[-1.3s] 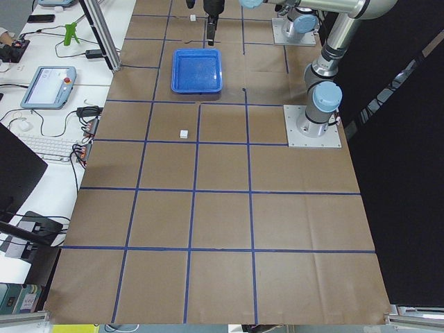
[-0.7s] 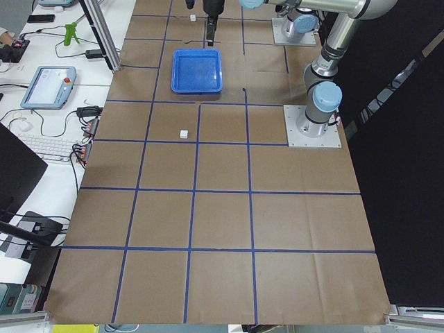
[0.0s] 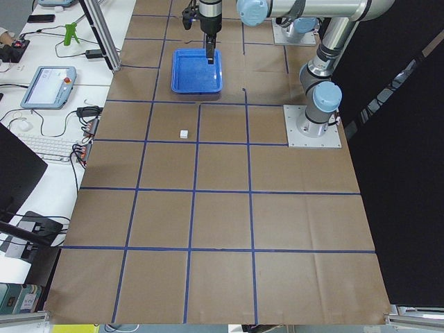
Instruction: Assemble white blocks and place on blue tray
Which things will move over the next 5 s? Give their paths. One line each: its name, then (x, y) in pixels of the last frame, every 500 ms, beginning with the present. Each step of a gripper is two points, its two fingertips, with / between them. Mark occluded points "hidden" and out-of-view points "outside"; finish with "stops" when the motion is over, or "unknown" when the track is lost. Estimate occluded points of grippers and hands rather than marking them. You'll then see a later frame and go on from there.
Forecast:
white block: (184, 134) (184, 134) (184, 134) (184, 134) (184, 134) (184, 134) (183, 123) (181, 113) (188, 93) (193, 81) (197, 76)
right gripper: (210, 64)/(210, 58) (200, 89)/(200, 82) (190, 114)/(191, 107) (182, 132)/(184, 125) (182, 135)/(184, 129) (182, 138)/(185, 132) (180, 127)/(184, 122) (178, 115)/(184, 111) (185, 94)/(192, 92) (190, 82)/(198, 80) (193, 76)/(201, 75)

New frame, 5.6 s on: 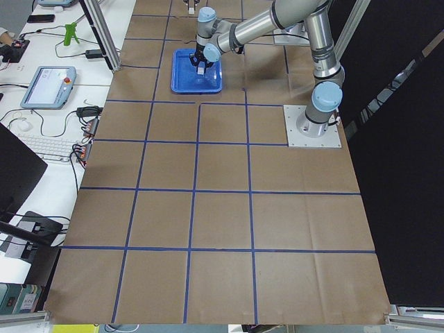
white block: (191, 10) (189, 4) (188, 9) (189, 21) (191, 39) (193, 57) (195, 60) (197, 63) (200, 66) stops
right gripper: (197, 70)/(205, 69) (192, 70)/(206, 69) (197, 63)/(213, 61) (205, 55)/(220, 50) (210, 52)/(221, 47) (215, 49)/(223, 43) stops
left gripper: (188, 10)/(195, 10) (185, 4)/(192, 4) (185, 8)/(192, 8) (186, 21)/(193, 21) (188, 38)/(195, 38) (189, 55)/(197, 55) (192, 59)/(199, 59) (194, 62)/(201, 62) (196, 65)/(204, 65) stops

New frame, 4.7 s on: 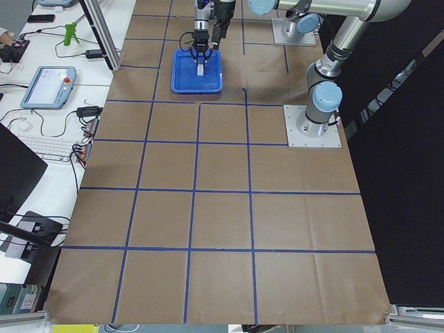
right gripper: (216, 49)/(223, 44) (216, 49)/(223, 44) (216, 49)/(223, 44) (216, 49)/(223, 44) (216, 50)/(223, 44) (217, 50)/(224, 44) (218, 50)/(224, 44) (219, 50)/(225, 44) (221, 51)/(225, 46) (222, 53)/(224, 47) (223, 55)/(224, 49)
left gripper: (197, 66)/(205, 66) (197, 66)/(205, 66) (198, 66)/(205, 66) (197, 67)/(205, 67) (197, 67)/(205, 67) (195, 61)/(205, 61) (192, 51)/(205, 53) (189, 41)/(204, 44) outside outside outside

